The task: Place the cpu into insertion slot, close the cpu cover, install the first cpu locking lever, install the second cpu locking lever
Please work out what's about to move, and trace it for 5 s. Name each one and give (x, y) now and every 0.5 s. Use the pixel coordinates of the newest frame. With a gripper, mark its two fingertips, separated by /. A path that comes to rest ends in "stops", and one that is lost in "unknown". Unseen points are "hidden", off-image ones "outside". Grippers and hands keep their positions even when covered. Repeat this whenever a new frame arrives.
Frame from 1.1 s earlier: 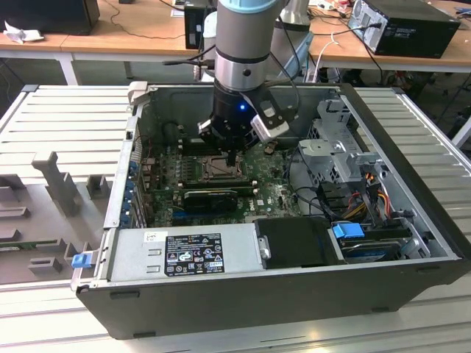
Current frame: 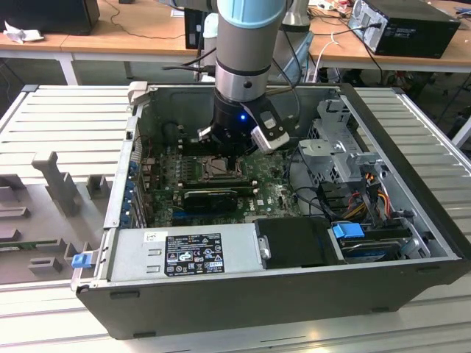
metal CPU locking lever: (238, 169) (236, 169) (233, 170) (230, 171) (227, 172) (225, 173) (223, 175) (222, 176) stops
gripper: (232, 179)/(232, 179) (230, 181)/(230, 181) (222, 182)/(222, 182) (218, 184)/(218, 184) (215, 184)/(215, 184) (212, 188)/(212, 188) (208, 188)/(208, 188) (204, 190)/(204, 190) (204, 192)/(204, 192) (204, 190)/(204, 190) (202, 186)/(202, 186)

